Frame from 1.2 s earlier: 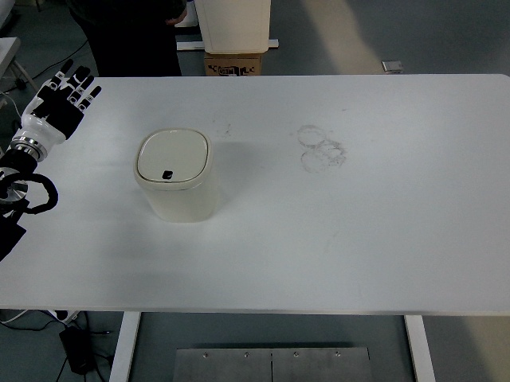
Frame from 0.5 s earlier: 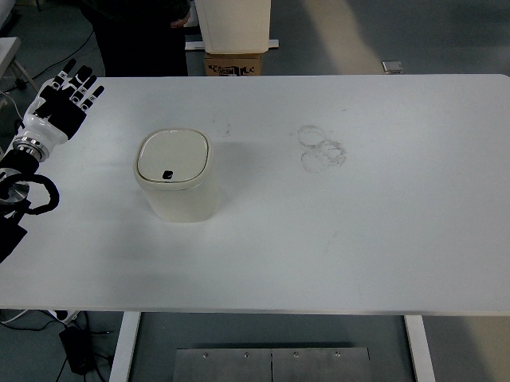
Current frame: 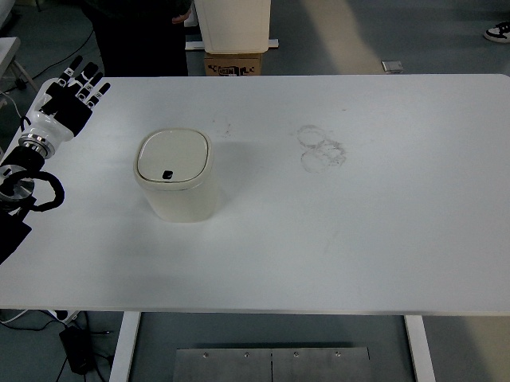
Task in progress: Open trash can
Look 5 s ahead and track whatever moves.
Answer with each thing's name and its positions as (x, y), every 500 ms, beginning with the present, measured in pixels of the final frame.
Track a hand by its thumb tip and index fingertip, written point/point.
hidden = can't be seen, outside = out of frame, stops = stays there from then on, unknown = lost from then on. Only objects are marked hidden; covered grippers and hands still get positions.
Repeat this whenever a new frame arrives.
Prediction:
black and white robot hand: (95, 64)/(80, 56) (97, 63)/(83, 56) (99, 36)/(86, 28) (108, 12)/(93, 4) (136, 31)/(130, 4) (145, 85)/(168, 22) (134, 139)/(168, 77) (130, 185)/(174, 125) (137, 213)/(188, 155) (142, 224)/(194, 167) (144, 206)/(196, 148)

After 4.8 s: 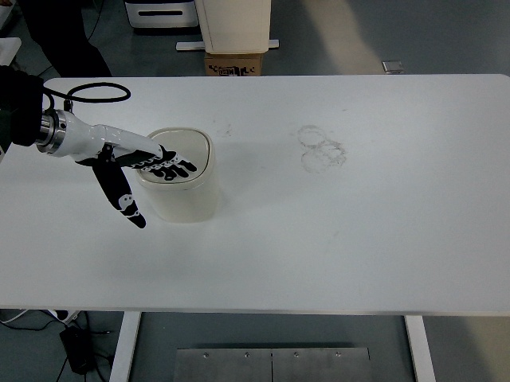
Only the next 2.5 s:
cream trash can lid: (174, 156) (169, 127) (171, 111) stops
black and white robot hand: (143, 226)/(195, 169) (146, 169)/(197, 107) (194, 43)/(198, 10) outside (131, 5)/(114, 0) (120, 51)/(106, 42)

